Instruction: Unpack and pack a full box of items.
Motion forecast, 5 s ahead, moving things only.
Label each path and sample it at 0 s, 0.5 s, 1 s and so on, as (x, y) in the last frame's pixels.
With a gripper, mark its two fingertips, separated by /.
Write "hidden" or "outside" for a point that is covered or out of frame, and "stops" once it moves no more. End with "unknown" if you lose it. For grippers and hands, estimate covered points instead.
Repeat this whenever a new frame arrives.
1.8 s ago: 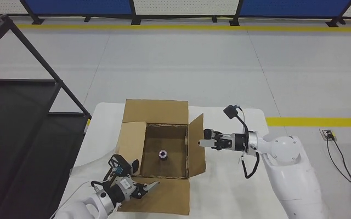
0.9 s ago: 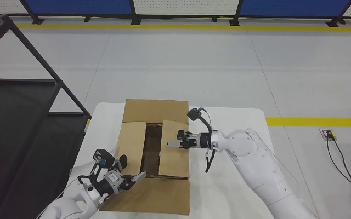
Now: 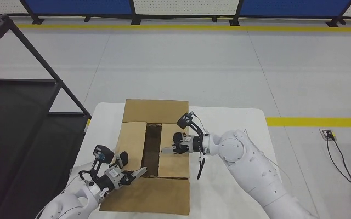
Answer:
left gripper: (147, 168)/(126, 153) (122, 187)/(104, 167) (111, 196)/(93, 176) (118, 202)/(100, 185) (121, 212)/(106, 192) (119, 202)/(110, 178) (132, 186)/(118, 167) (144, 172)/(124, 158) (148, 166)/(125, 155) (150, 158)/(124, 152) (149, 154)/(123, 150)
right gripper: (160, 151)/(174, 137) (166, 133)/(180, 123) (173, 117)/(187, 111) (176, 108)/(191, 109) (175, 108)/(187, 111) (175, 106)/(186, 108) (171, 111)/(181, 108) (167, 116)/(177, 111) (163, 121)/(174, 124) (160, 126)/(170, 135) (161, 133)/(170, 141)

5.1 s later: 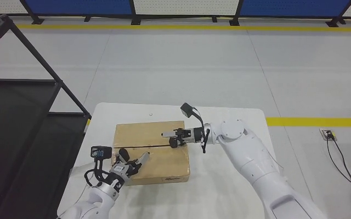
clear packing tape strip: (89, 168) (89, 168) (89, 168) (89, 169) (88, 169) (88, 169) (86, 167) (69, 159) (66, 144) (91, 124) (117, 121)
left gripper: (149, 153)/(123, 149) (106, 147)/(88, 148) (102, 144)/(94, 148) (93, 149)/(92, 154) (88, 159)/(88, 163) (97, 156)/(96, 162) (88, 149)/(89, 155) (67, 142)/(69, 148) (68, 132)/(70, 139) (97, 125)/(89, 133) (114, 123)/(100, 132)

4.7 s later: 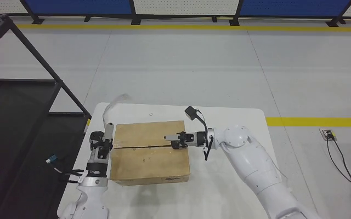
clear packing tape strip: (106, 115) (124, 125) (142, 136) (145, 138) (145, 138) (145, 139) (146, 140) (146, 142) stops
left gripper: (111, 124)/(98, 132) (115, 123)/(102, 131) (119, 122)/(106, 131) (89, 130)/(91, 140) (101, 142)/(97, 149) (132, 141)/(115, 141) (127, 139)/(110, 140) (112, 138)/(98, 142) (102, 138)/(91, 145) (100, 142)/(92, 150) (100, 143)/(93, 151)
right gripper: (164, 137)/(172, 145) (167, 140)/(174, 146) (170, 143)/(176, 148) (170, 146)/(175, 146) (172, 145)/(176, 143) (174, 142)/(178, 142) (175, 142)/(179, 140) (176, 141)/(180, 138) (174, 136)/(180, 132) (168, 123)/(179, 123) (166, 124)/(177, 124)

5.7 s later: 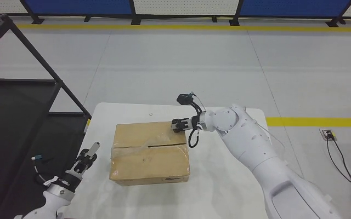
left gripper: (98, 143)/(92, 150) (103, 142)/(95, 149) (108, 143)/(98, 149) (112, 144)/(101, 150) (116, 145)/(106, 150) (122, 141)/(111, 148) (125, 137)/(113, 145) (124, 136)/(112, 144) (123, 137)/(112, 144) (123, 139)/(111, 145) (123, 141)/(111, 145)
right gripper: (171, 126)/(173, 125) (169, 122)/(171, 121) (171, 118)/(173, 117) (170, 119)/(171, 117) (164, 121)/(166, 119) (163, 123)/(164, 120) (165, 122)/(167, 120) (166, 129)/(167, 127) (167, 137)/(168, 136) (169, 140)/(170, 140) (172, 143)/(172, 145)

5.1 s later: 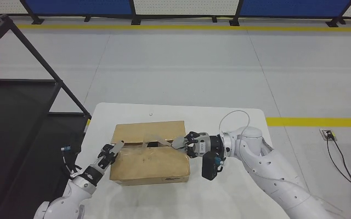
left gripper: (123, 141)/(111, 145) (124, 143)/(112, 146) (125, 144)/(112, 147) (125, 144)/(112, 147) (108, 137)/(104, 146) (96, 137)/(94, 148) (84, 141)/(85, 152) (89, 142)/(86, 152) (90, 144)/(85, 153) (93, 142)/(87, 151) (95, 140)/(88, 148)
right gripper: (172, 144)/(173, 146) (177, 146)/(178, 148) (184, 143)/(185, 153) (191, 136)/(195, 159) (183, 137)/(187, 163) (175, 136)/(180, 161) (157, 117)/(167, 142) (148, 111)/(157, 137) (138, 107)/(149, 132) (136, 111)/(149, 135) (148, 119)/(158, 143)

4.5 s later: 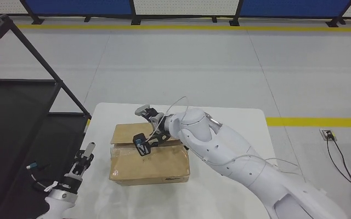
right gripper: (136, 111)/(149, 135) (148, 119)/(158, 143) (157, 107)/(165, 131) (151, 106)/(161, 131) (146, 106)/(158, 130) (148, 107)/(161, 131) (149, 107)/(162, 131) (153, 111)/(166, 133) (160, 113)/(169, 137) (163, 107)/(163, 137) (165, 100)/(158, 136)

